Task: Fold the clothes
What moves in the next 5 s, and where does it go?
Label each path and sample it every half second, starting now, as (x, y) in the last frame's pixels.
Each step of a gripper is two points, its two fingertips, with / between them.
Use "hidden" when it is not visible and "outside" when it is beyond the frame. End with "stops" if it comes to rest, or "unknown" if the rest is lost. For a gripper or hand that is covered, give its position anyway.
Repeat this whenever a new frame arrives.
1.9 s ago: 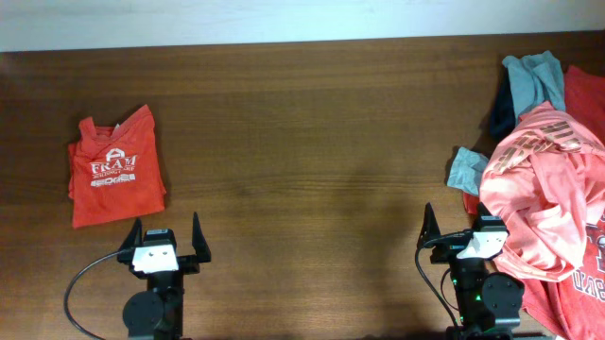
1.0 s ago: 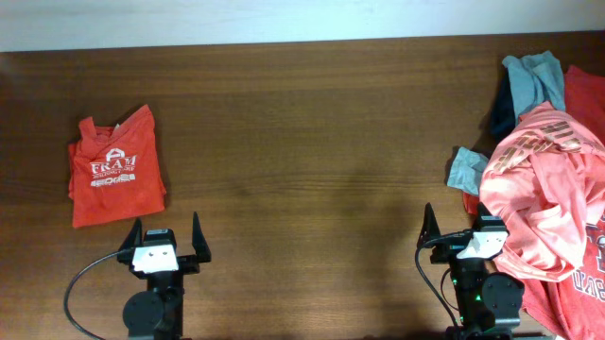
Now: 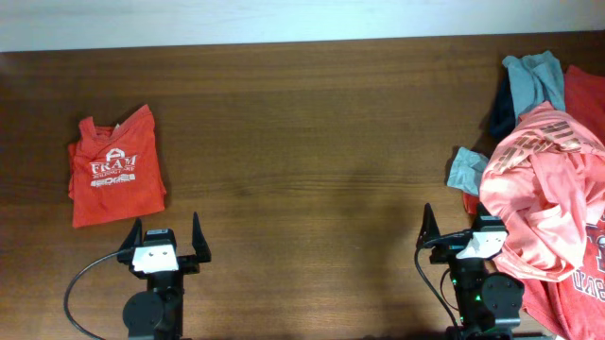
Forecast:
pink T-shirt with gold print: (545, 191) (545, 191) (545, 191) (545, 191) (545, 191) (543, 191) (490, 189) (387, 178) (364, 183) stops
robot's left gripper: (140, 220)/(193, 215) (135, 215)/(192, 213) (129, 196)/(188, 194) (129, 191)/(188, 189) (128, 188)/(187, 186) (128, 188)/(187, 186) (128, 185)/(186, 183) (126, 183)/(185, 181) (129, 180)/(188, 179) (203, 177)/(248, 184) (248, 186)/(276, 184)
robot's right gripper: (428, 205)/(476, 204) (437, 205)/(488, 205) (441, 182)/(493, 186) (511, 183)/(564, 207) (530, 194)/(577, 224) (532, 215)/(533, 215) (426, 146)/(426, 146) (318, 127)/(319, 126) (328, 149)/(349, 135) (392, 158)/(440, 147) (402, 162)/(450, 153)

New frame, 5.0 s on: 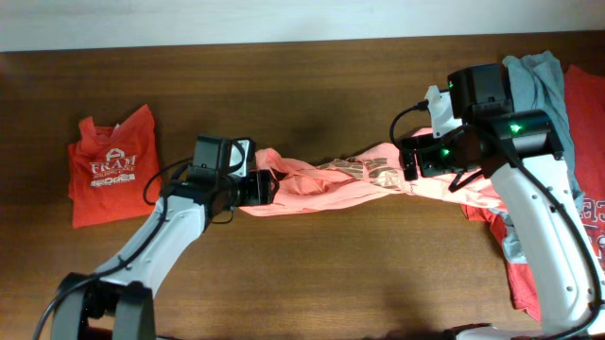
pink T-shirt with gold print: (364, 180) (324, 189) (285, 197) (253, 204) (253, 204) (253, 204) (263, 204) (286, 204) (296, 201) (285, 176) (275, 150)
robot's left gripper: (248, 186)/(276, 184) (272, 185)/(272, 185) (187, 159)/(187, 159) (178, 167)/(178, 167) (177, 166)/(177, 166) (177, 166)/(177, 166) (177, 166)/(177, 166) (151, 174)/(151, 174) (129, 174)/(129, 174) (127, 131)/(127, 131) (140, 63)/(140, 63)
robot's right gripper: (402, 162)/(450, 153) (405, 161)/(447, 154) (405, 169)/(450, 160) (372, 232)/(411, 221) (328, 266)/(362, 246) (336, 263)/(349, 256) (356, 207)/(356, 207) (461, 148)/(461, 148) (484, 168)/(484, 168) (455, 117)/(456, 117) (478, 42)/(484, 42)

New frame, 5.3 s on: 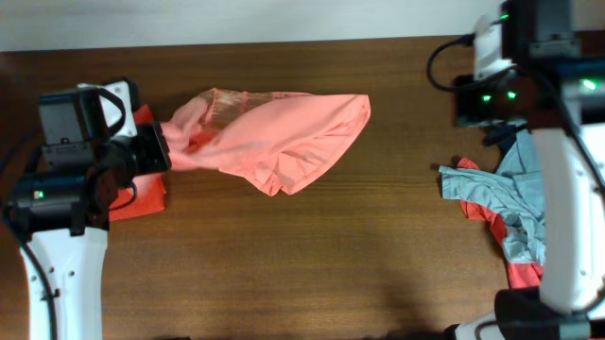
pink T-shirt with gold print: (268, 135) (240, 162) (210, 191) (195, 200) (180, 210) (177, 201) (178, 200) (186, 196) (208, 185) (230, 174) (255, 161)
robot's left gripper: (161, 136)/(161, 136) (168, 127)/(168, 127) (121, 123)/(121, 123) (121, 114)/(121, 114) (110, 99)/(110, 99) (110, 94)/(110, 94) (110, 94)/(110, 94) (110, 94)/(110, 94) (110, 94)/(110, 94) (105, 100)/(107, 100) (115, 117)/(115, 117)
robot's right gripper: (456, 104)/(464, 104) (371, 150)/(398, 142) (321, 164)/(347, 150) (291, 218)/(312, 192) (257, 238)/(272, 204) (219, 252)/(230, 215) (214, 236)/(226, 213) (206, 229)/(218, 208) (236, 210)/(237, 210) (360, 134)/(361, 134) (463, 123)/(463, 123)

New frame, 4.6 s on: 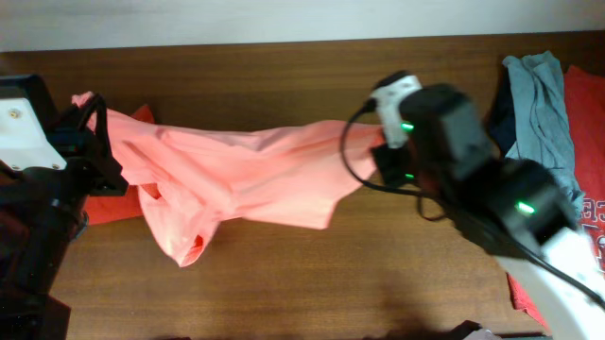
pink T-shirt with gold print: (234, 172) (260, 158) (286, 144) (307, 120) (308, 87) (307, 146) (306, 161) (303, 153) (301, 146) stops
robot's left gripper: (104, 101)/(109, 101) (116, 119)/(116, 119) (128, 90)/(128, 90) (151, 20)/(151, 20) (164, 99)/(164, 99) (187, 200)/(187, 200) (191, 229)/(191, 229) (185, 157)/(185, 157) (174, 165)/(195, 160) (174, 187)/(196, 181) (175, 193)/(197, 187)
robot's right gripper: (385, 132)/(386, 132) (475, 127)/(475, 127) (465, 100)/(465, 100) (463, 37)/(463, 37) (462, 107)/(463, 107) (435, 211)/(436, 211) (437, 223)/(437, 223) (428, 159)/(428, 159) (426, 155)/(442, 154) (407, 158)/(417, 156) (383, 166)/(396, 162)

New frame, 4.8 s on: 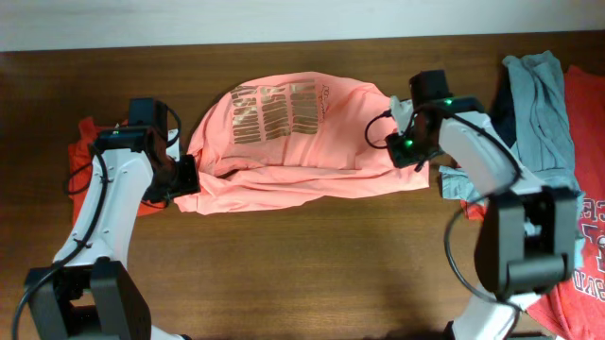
robot's left gripper: (174, 193)/(196, 187) (177, 200)/(198, 195) (175, 200)/(200, 194) (175, 200)/(200, 194) (175, 200)/(200, 194) (175, 200)/(200, 194) (175, 200)/(200, 194) (175, 200)/(200, 194) (175, 201)/(200, 194) (179, 206)/(204, 200) (199, 195)/(199, 195)
robot's right gripper: (392, 159)/(401, 156) (395, 167)/(402, 165) (426, 183)/(432, 182) (417, 169)/(439, 168) (389, 156)/(407, 153) (385, 156)/(402, 153) (386, 161)/(401, 159) (399, 165)/(399, 165) (433, 160)/(434, 160) stops

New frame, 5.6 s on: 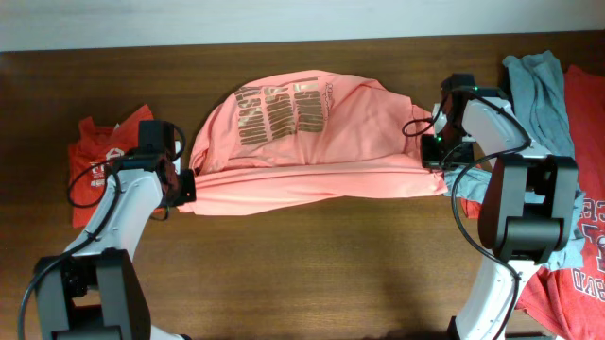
pink T-shirt with gold print: (310, 146) (310, 149) (310, 145) (310, 144) (310, 144) (310, 146) (309, 156) (308, 173) stops
robot's left gripper: (172, 195)/(174, 195) (174, 224)/(178, 224) (174, 191)/(177, 190) (173, 182)/(188, 180) (202, 182)/(219, 181) (207, 197)/(227, 195) (202, 209)/(219, 208) (198, 225)/(214, 225) (185, 196)/(215, 195) (192, 131)/(228, 134) (216, 106)/(243, 111)
robot's right gripper: (433, 171)/(433, 171) (439, 197)/(439, 197) (438, 153)/(438, 153) (433, 144)/(445, 145) (427, 158)/(449, 159) (428, 174)/(440, 174) (433, 186)/(435, 186) (439, 218)/(440, 218) (432, 177)/(458, 178) (436, 161)/(467, 162) (436, 162)/(466, 163)

